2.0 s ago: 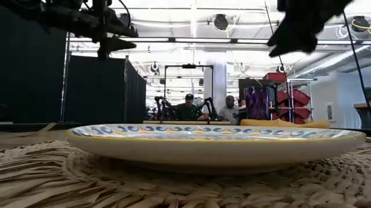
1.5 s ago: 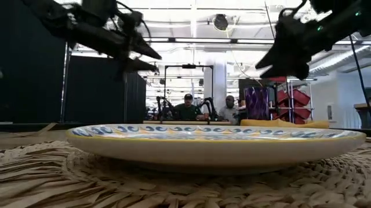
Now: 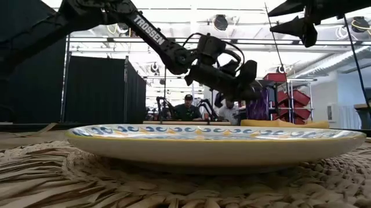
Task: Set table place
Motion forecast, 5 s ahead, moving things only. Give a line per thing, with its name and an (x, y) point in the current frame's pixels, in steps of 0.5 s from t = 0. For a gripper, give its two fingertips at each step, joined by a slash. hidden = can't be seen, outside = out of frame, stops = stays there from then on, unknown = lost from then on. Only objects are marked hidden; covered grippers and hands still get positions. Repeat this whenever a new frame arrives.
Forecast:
yellow cloth napkin: (283, 125) (283, 125) (283, 125) (283, 125) (283, 125) (282, 125) (281, 125) (275, 125) (227, 123) stops
left gripper: (263, 95)/(253, 99) (263, 90)/(252, 92) (248, 94)/(241, 94) (257, 104)/(247, 104) (279, 114)/(263, 116) (273, 119)/(260, 121) (268, 125)/(257, 126) (254, 128)/(246, 128) (194, 125)/(188, 125) (177, 83)/(173, 83) (197, 75)/(191, 75)
right gripper: (268, 15)/(270, 29) (268, 14)/(270, 29) (267, 13)/(269, 28) (267, 13)/(269, 27) (267, 11)/(269, 26) (266, 7)/(267, 20) (265, 3)/(266, 15) (264, 0)/(264, 10) (264, 0)/(264, 9) (264, 0)/(264, 11) (258, 31)/(261, 45)

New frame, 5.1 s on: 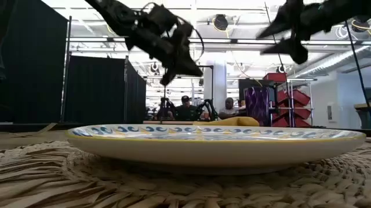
yellow cloth napkin: (227, 123) (227, 123) (227, 123) (227, 123) (226, 122) (223, 122) stops
left gripper: (203, 75)/(196, 75) (210, 69)/(206, 72) (211, 69)/(206, 72) (210, 70)/(206, 73) (204, 64)/(199, 67) (194, 53)/(190, 57) (184, 42)/(180, 46) (183, 47)/(179, 50) (185, 53)/(181, 55) stops
right gripper: (256, 38)/(260, 53) (258, 99)/(270, 106) (246, 112)/(261, 118) (241, 117)/(258, 123) (235, 102)/(249, 108) (225, 78)/(235, 82) (215, 53)/(220, 56) (239, 71)/(242, 73) (241, 106)/(248, 110) (238, 116)/(248, 119) (241, 120)/(248, 123)

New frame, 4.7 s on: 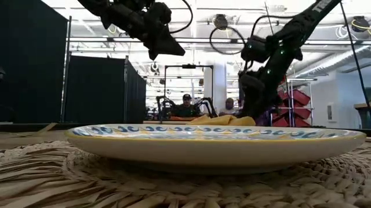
yellow cloth napkin: (221, 122) (220, 122) (215, 110) (207, 91) (204, 87) (203, 75) (193, 78) (182, 84) (184, 81) (190, 83) (195, 81)
left gripper: (185, 53)/(181, 55) (185, 53)/(181, 55) (184, 48)/(181, 51) (182, 40)/(178, 43) (174, 29)/(171, 33) (163, 13)/(161, 17) (160, 9)/(158, 13) (159, 7)/(157, 11) (158, 10)/(156, 14) (168, 13)/(165, 17) (160, 38)/(150, 46)
right gripper: (238, 120)/(248, 123) (243, 121)/(248, 123) (225, 90)/(229, 91) (208, 53)/(211, 55) (202, 42)/(206, 42) (198, 7)/(202, 7) (197, 6)/(202, 7) (198, 13)/(202, 15) (195, 2)/(199, 3) (195, 3)/(199, 4) (200, 1)/(204, 2)

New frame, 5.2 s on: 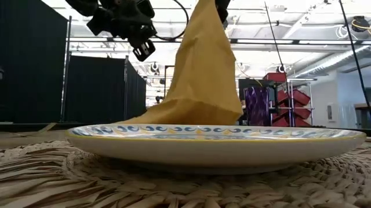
yellow cloth napkin: (197, 80) (198, 78) (199, 77) (199, 76) (199, 75) (196, 74) (191, 73) (177, 69) (162, 65) (156, 75) (145, 88)
left gripper: (154, 50)/(141, 60) (163, 55)/(148, 69) (170, 59)/(154, 76) (173, 62)/(158, 79) (176, 64)/(162, 82) (173, 60)/(163, 73) (167, 50)/(161, 56) (154, 20)/(149, 24) (149, 1)/(145, 4) (151, 14)/(146, 16) (143, 37)/(138, 39)
right gripper: (203, 0)/(207, 0) (204, 0)/(208, 0) (204, 0)/(208, 0) (204, 0)/(208, 0) (204, 0)/(208, 0) (204, 0)/(208, 0) (204, 0)/(208, 0) (203, 0)/(207, 0) (200, 0)/(204, 0) (193, 10)/(197, 11) (187, 33)/(191, 36)

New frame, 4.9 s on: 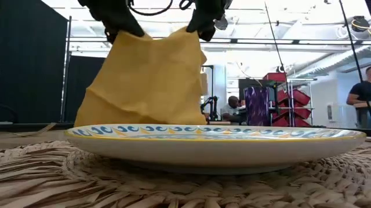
yellow cloth napkin: (147, 87) (135, 94) (123, 101) (110, 107) (107, 109) (104, 110) (101, 112) (101, 112) (105, 113) (115, 115) (125, 117)
left gripper: (144, 34)/(140, 36) (135, 47)/(131, 49) (126, 60)/(123, 61) (117, 72)/(114, 73) (117, 76)/(113, 76) (116, 79)/(113, 80) (116, 82)/(112, 83) (115, 82)/(111, 83) (112, 85)/(109, 86) (107, 93)/(104, 94) (103, 100)/(99, 102)
right gripper: (186, 30)/(190, 32) (189, 46)/(193, 48) (191, 63)/(195, 64) (194, 79)/(198, 80) (189, 94)/(195, 96) (185, 109)/(193, 112) (180, 120)/(189, 124) (173, 116)/(179, 119) (171, 114)/(174, 117) (175, 115)/(179, 118) (180, 117)/(184, 119)

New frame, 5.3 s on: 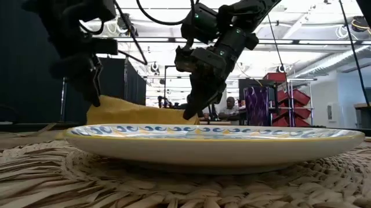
yellow cloth napkin: (130, 118) (133, 120) (148, 124) (151, 124) (151, 124) (151, 124) (151, 124) (151, 123) (174, 121) (182, 122) (187, 123)
left gripper: (100, 105)/(96, 106) (93, 106)/(87, 108) (96, 105)/(91, 107) (104, 101)/(100, 103) (106, 104)/(102, 106) stops
right gripper: (183, 117)/(187, 120) (191, 121)/(194, 124) (199, 121)/(203, 122) (195, 115)/(199, 116) (200, 119)/(209, 121) (202, 122)/(212, 123) (204, 121)/(208, 122) (194, 114)/(198, 116) (209, 101)/(213, 103) (224, 107)/(227, 109) (232, 110)/(236, 112)

